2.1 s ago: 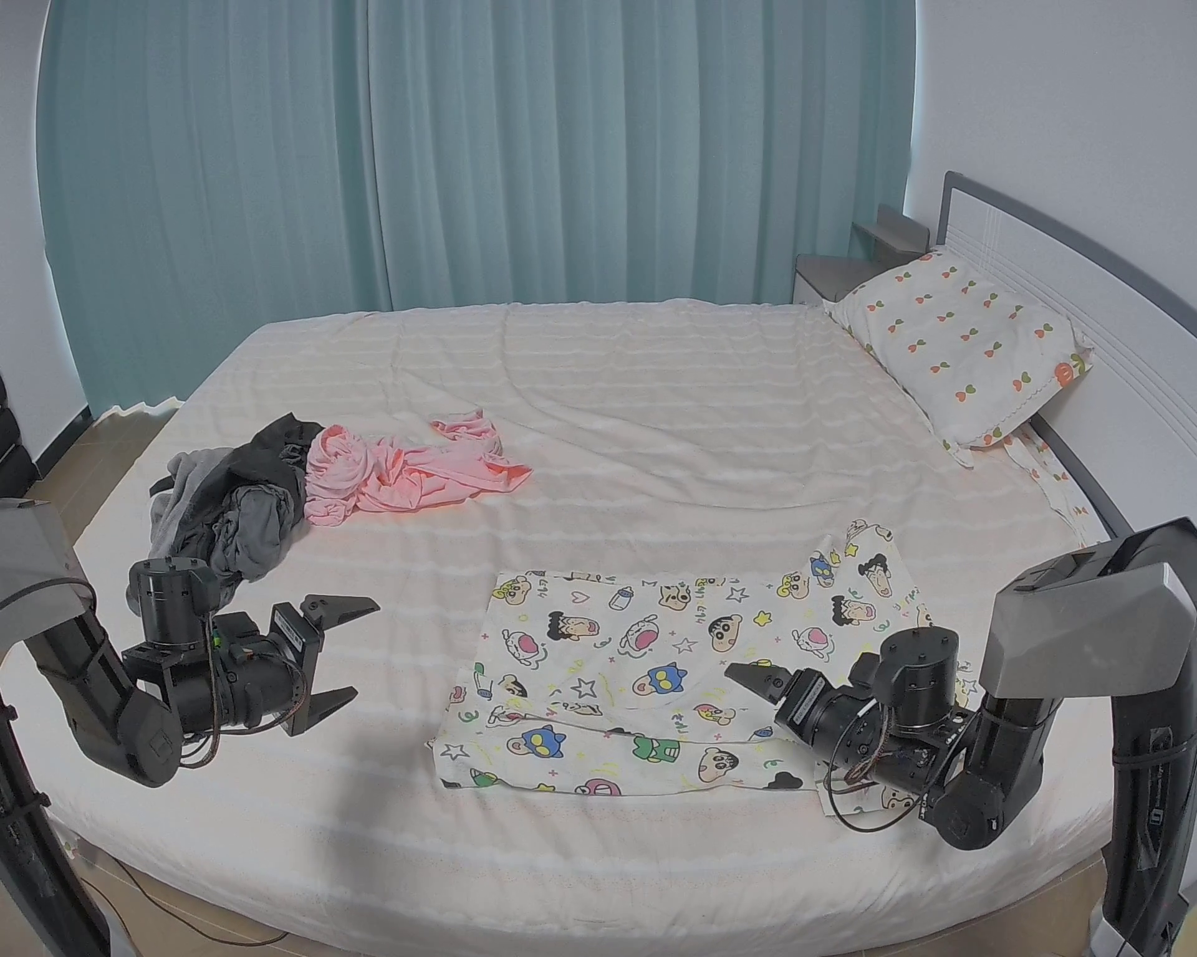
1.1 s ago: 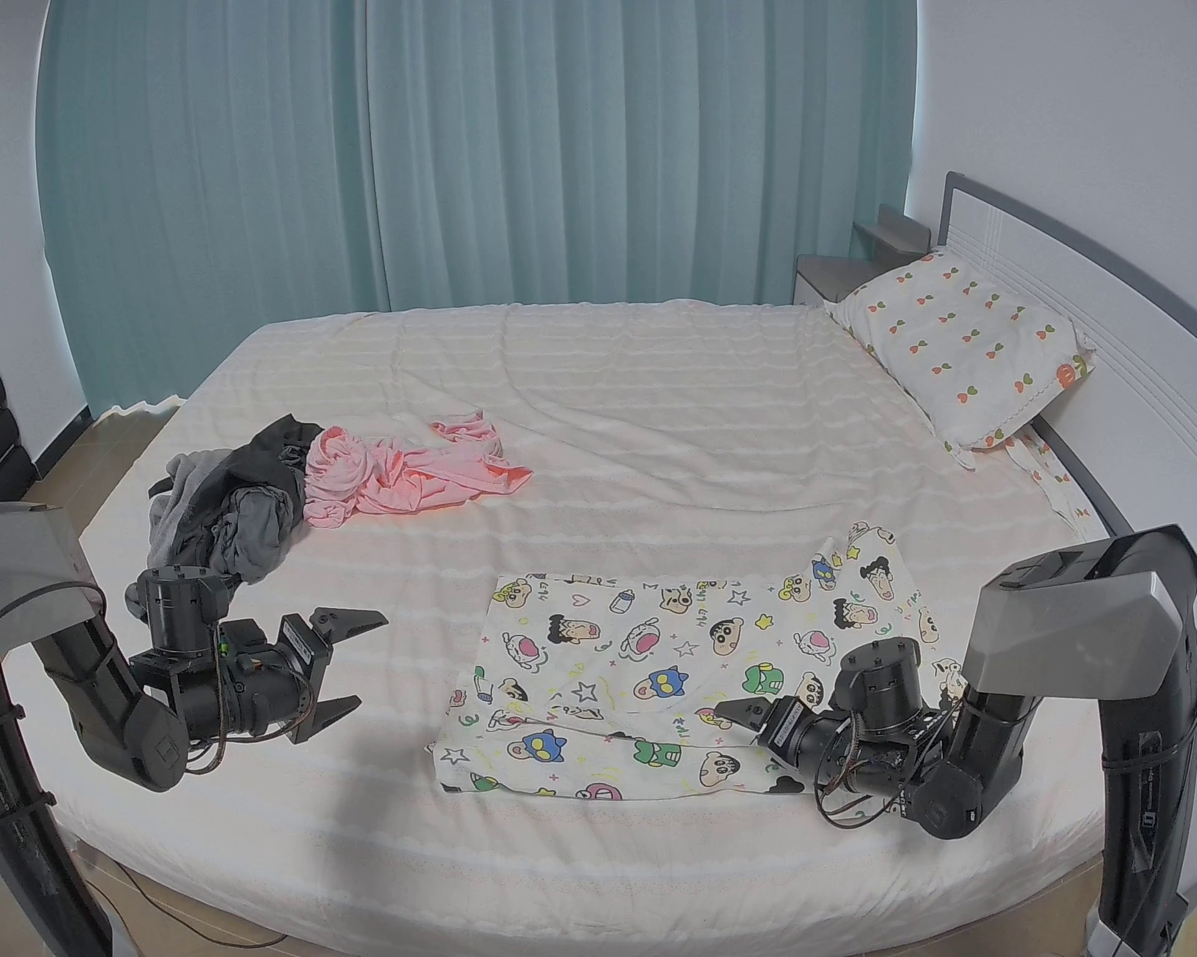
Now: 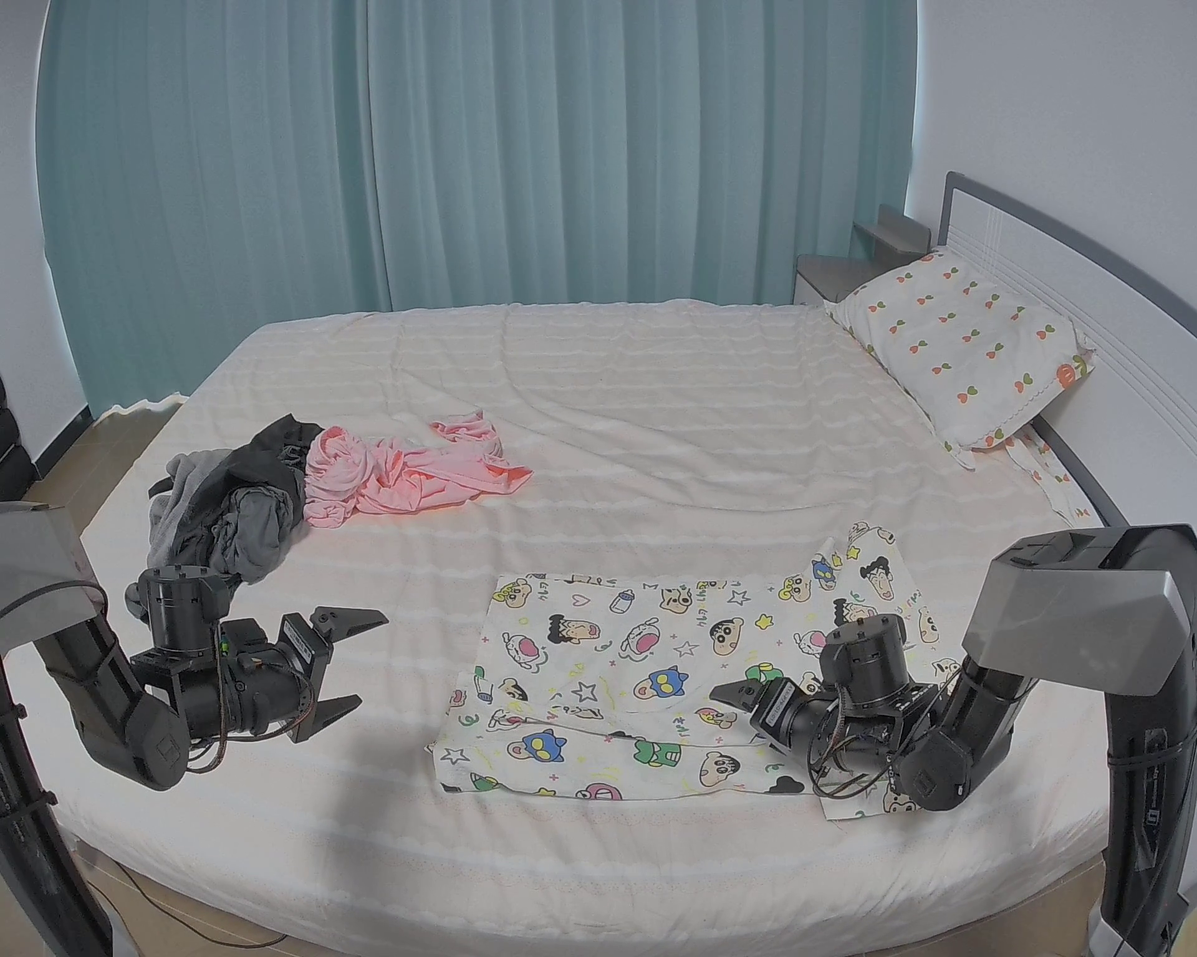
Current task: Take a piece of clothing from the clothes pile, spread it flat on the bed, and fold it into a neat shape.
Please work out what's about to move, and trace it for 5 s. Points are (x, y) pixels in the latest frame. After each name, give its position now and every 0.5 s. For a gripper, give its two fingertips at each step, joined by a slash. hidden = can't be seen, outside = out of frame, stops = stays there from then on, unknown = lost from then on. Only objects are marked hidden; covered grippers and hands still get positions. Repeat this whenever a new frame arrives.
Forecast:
robot's left gripper: (358, 699)/(383, 622) (359, 698)/(383, 621) (359, 699)/(383, 623) (358, 700)/(383, 623) (358, 700)/(383, 624) (358, 700)/(383, 624) (359, 703)/(385, 628) (366, 707)/(393, 632) (368, 708)/(397, 634) (380, 669)/(416, 608) (422, 599)/(478, 552)
robot's right gripper: (719, 689)/(775, 737) (718, 654)/(772, 704) (719, 654)/(773, 704) (718, 695)/(777, 741) (723, 662)/(779, 712) (728, 624)/(779, 675) (739, 639)/(795, 685) (754, 614)/(808, 664) stops

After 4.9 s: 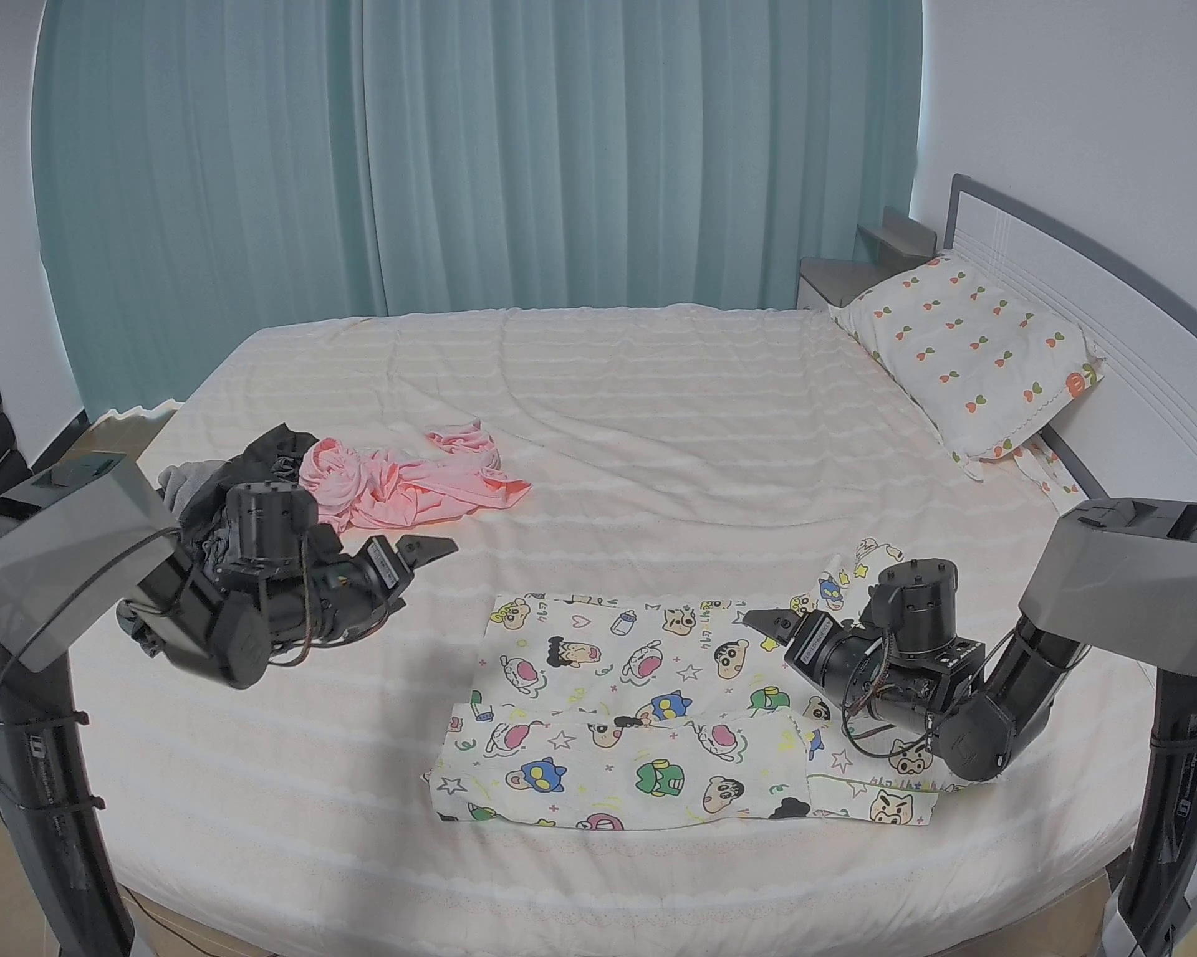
white cartoon-print shirt: (726, 707) (726, 707) (692, 711) (671, 716) stops
robot's left gripper: (409, 599)/(461, 549) (453, 643)/(510, 594) (461, 633)/(524, 591) (421, 610)/(480, 569) (411, 610)/(471, 579) (423, 623)/(481, 594) (451, 628)/(510, 602) (468, 612)/(471, 610) (449, 592)/(452, 591) stops
robot's right gripper: (751, 617)/(805, 667) (749, 621)/(804, 670) (749, 623)/(804, 672) (745, 628)/(800, 676) (739, 645)/(796, 691) (741, 646)/(798, 691) (743, 644)/(801, 689) (826, 583)/(882, 624) (839, 577)/(894, 601) (818, 587)/(871, 604) (831, 594)/(837, 596)

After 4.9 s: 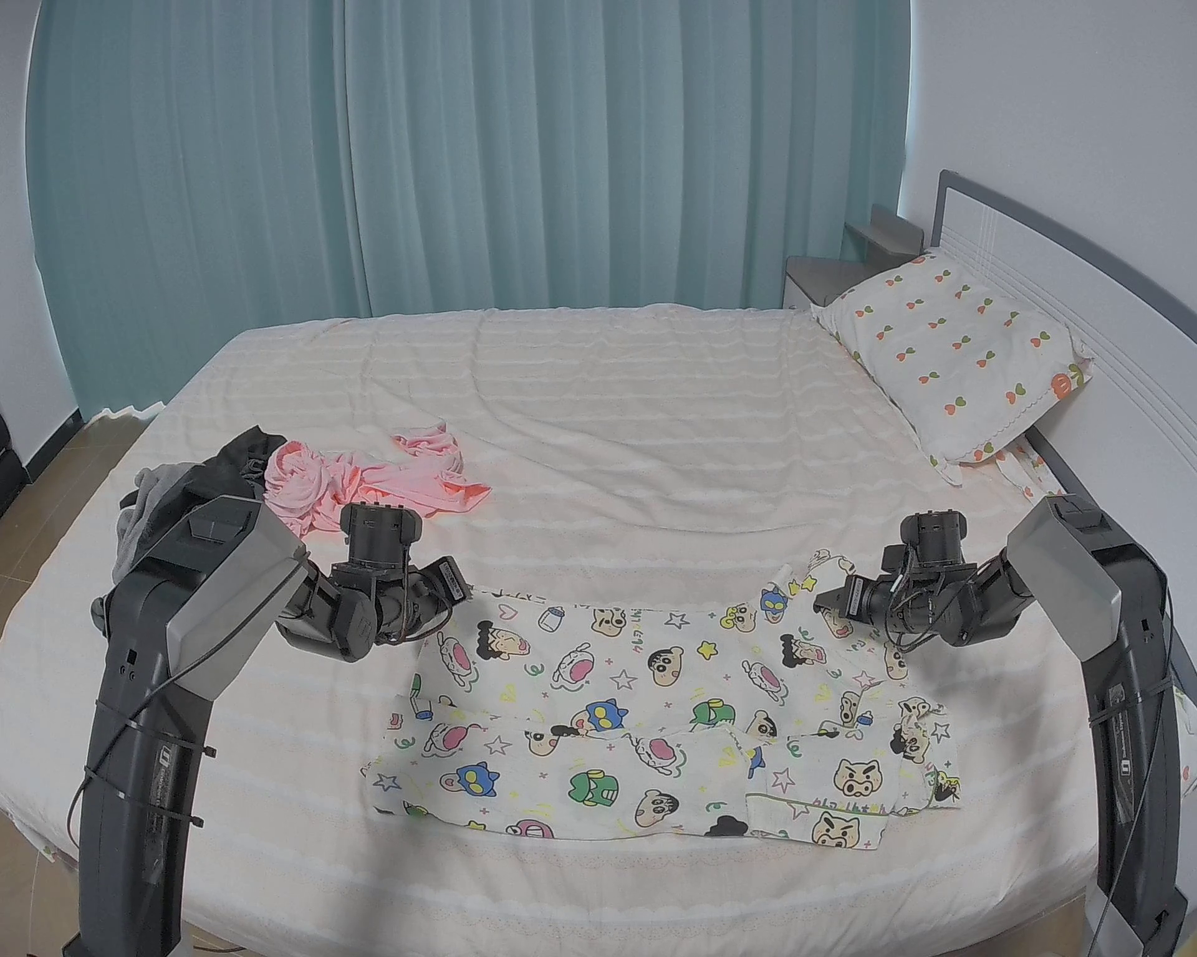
white cartoon-print shirt: (666, 714) (666, 712) (664, 714) (662, 714) (662, 718) (662, 721) (661, 719) (659, 717) (660, 718) (660, 733) (662, 745)
robot's left gripper: (448, 592)/(451, 590) (444, 588)/(447, 586) (435, 582)/(438, 580) (431, 580)/(434, 578) (435, 585)/(438, 584) (433, 596)/(437, 594) (434, 596)/(438, 594) (443, 562)/(447, 560) (440, 561)/(444, 559) (431, 608)/(435, 607) (431, 674)/(434, 673)
robot's right gripper: (824, 601)/(843, 607) (838, 583)/(841, 584) (838, 594)/(840, 596) (838, 602)/(840, 603) (809, 599)/(846, 621) (799, 618)/(808, 622) (814, 612)/(816, 613) (835, 601)/(836, 602) (853, 601)/(855, 602) (864, 648)/(866, 648) (862, 711)/(863, 711)

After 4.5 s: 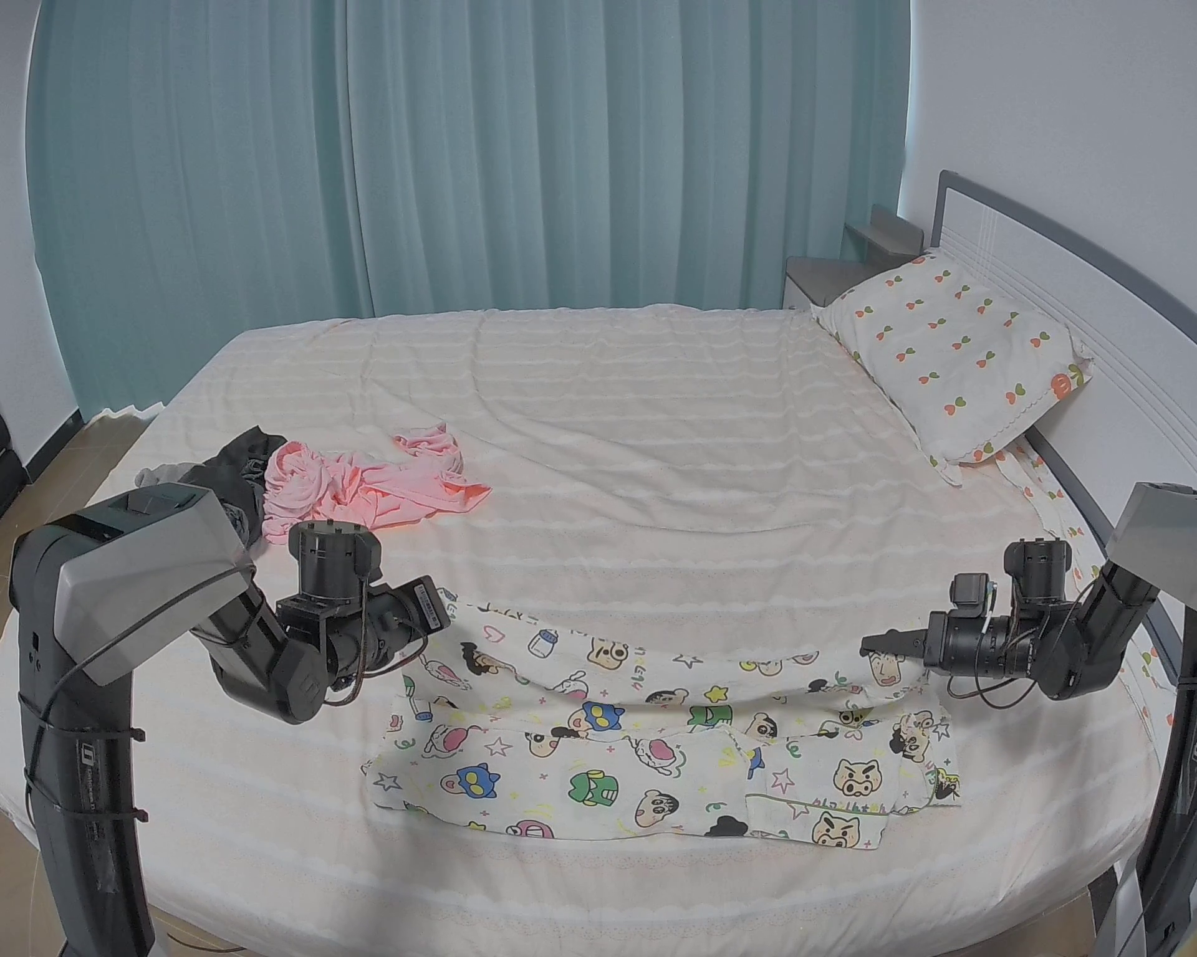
white cartoon-print shirt: (660, 733) (662, 745) (665, 757) (666, 764) (666, 764) (666, 764) (667, 764) (666, 756) (660, 735) (658, 722) (694, 720)
robot's left gripper: (431, 608)/(435, 607) (431, 674)/(434, 673) (427, 706)/(431, 705) (379, 742)/(448, 720) (348, 742)/(409, 707) (328, 725)/(367, 670) (319, 727)/(357, 674) (321, 737)/(360, 686) (341, 750)/(384, 701) (345, 744)/(387, 694) (346, 741)/(388, 691)
robot's right gripper: (864, 648)/(866, 648) (862, 711)/(863, 711) (869, 754)/(870, 754) (884, 742)/(920, 749) (925, 666)/(957, 686) (825, 665)/(865, 689) (838, 703)/(889, 732) (867, 637)/(900, 700) (858, 614)/(876, 682) (846, 653)/(865, 720) (847, 650)/(866, 717)

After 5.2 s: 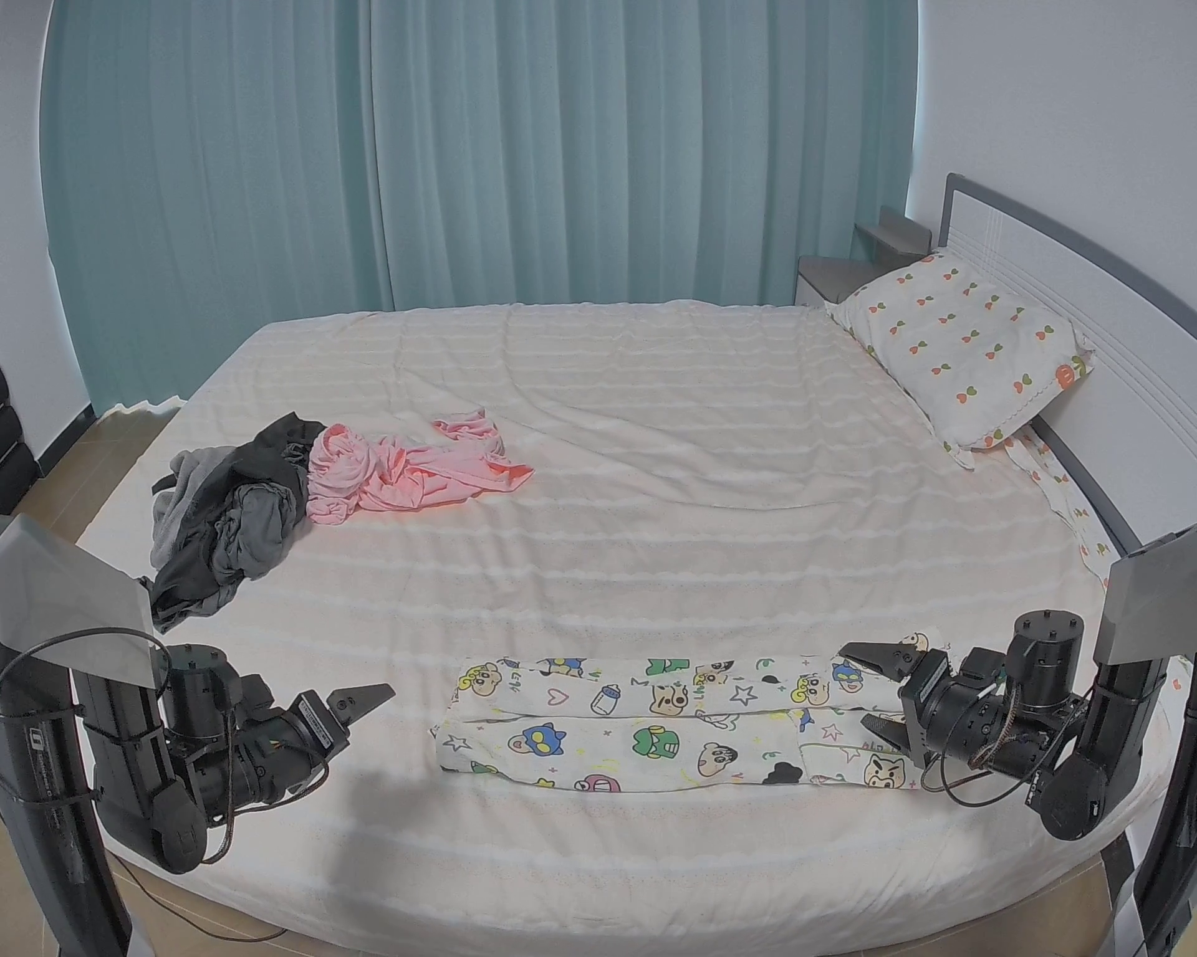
white cartoon-print shirt: (718, 721) (722, 752) (726, 782) (728, 794) (728, 794) (722, 789) (713, 781) (703, 772) (701, 770) (713, 781) (724, 794)
robot's left gripper: (347, 742)/(391, 695) (365, 747)/(412, 705) (421, 720)/(472, 682) (460, 732)/(523, 707) (481, 736)/(507, 727) (492, 689)/(495, 687) (504, 647)/(507, 647) (505, 608)/(509, 608) (513, 606)/(517, 607) (489, 652)/(493, 654) (459, 771)/(462, 773)

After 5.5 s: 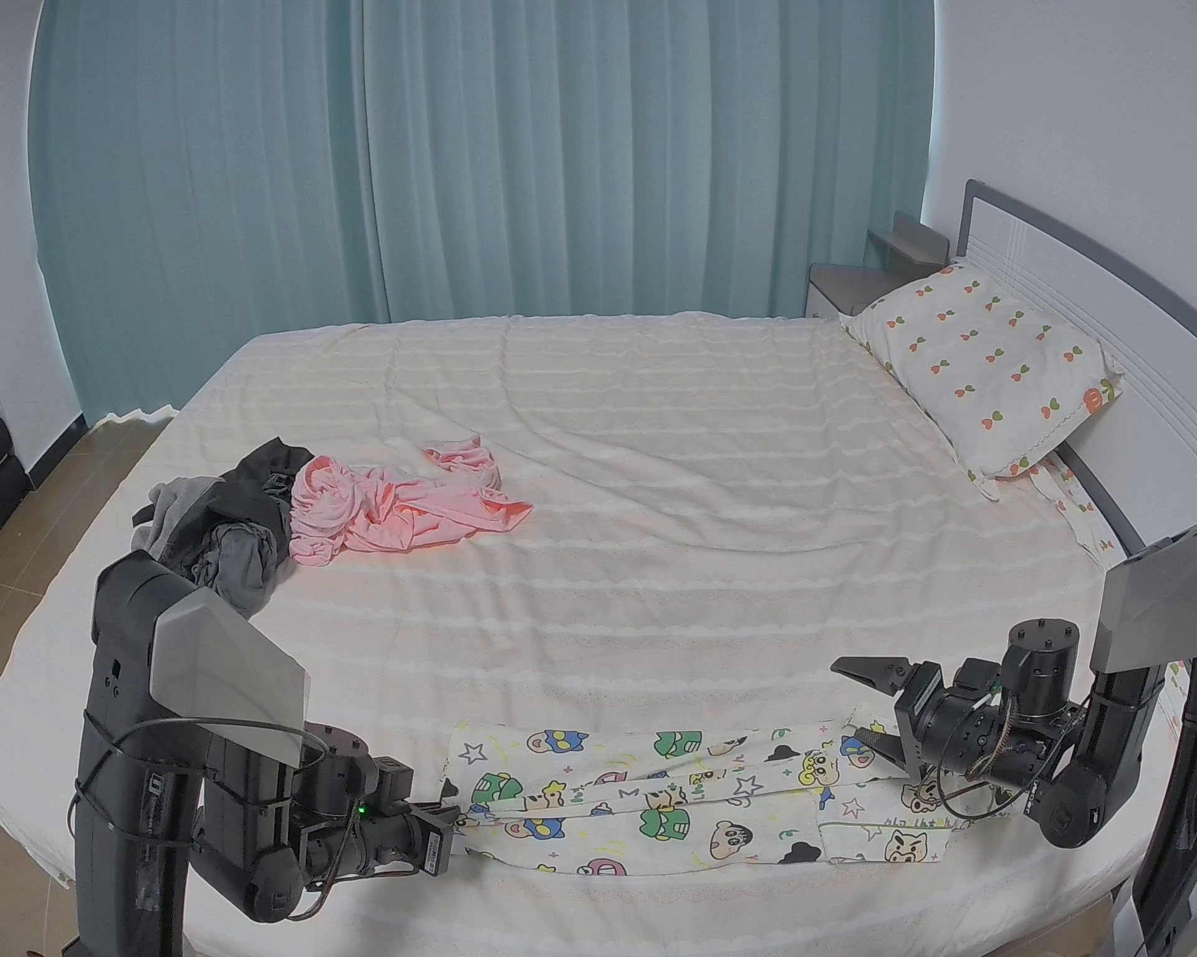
white cartoon-print shirt: (722, 794) (722, 794) (722, 794) (722, 794) (722, 794) (722, 794) (698, 790) (615, 780) (502, 758) (495, 756) (516, 760)
robot's left gripper: (450, 809)/(453, 811) (405, 790)/(482, 819) (395, 774)/(473, 777) (450, 768)/(532, 772) (442, 790)/(525, 802) (480, 793)/(485, 794) (449, 764)/(454, 764) (353, 726)/(358, 725) (215, 671)/(218, 669) (184, 618)/(187, 616) (385, 634)/(391, 633)

